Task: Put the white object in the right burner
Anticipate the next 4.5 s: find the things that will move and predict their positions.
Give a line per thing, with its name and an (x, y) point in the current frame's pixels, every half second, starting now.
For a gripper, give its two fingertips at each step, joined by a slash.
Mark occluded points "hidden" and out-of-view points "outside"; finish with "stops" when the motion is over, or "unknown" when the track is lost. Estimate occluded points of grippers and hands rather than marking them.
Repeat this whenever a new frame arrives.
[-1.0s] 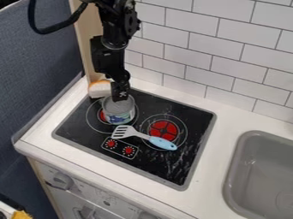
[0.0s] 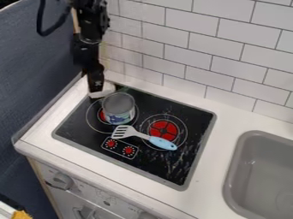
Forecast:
white and orange toy sushi: (101, 89) (101, 90) (102, 90) (101, 88) (97, 75) (137, 81) (168, 101) (175, 123) (177, 128) (177, 128)
tin can with blue label: (119, 109) (120, 109) (121, 110) (122, 110) (124, 112) stops
black robot gripper: (96, 91)/(100, 83) (97, 94)/(101, 85) (99, 97)/(103, 88) (100, 97)/(103, 87) (99, 83)/(102, 74) (138, 90)/(141, 81) (168, 110)/(171, 100) (175, 132)/(178, 122) (175, 141)/(180, 126) (179, 131)/(183, 115)

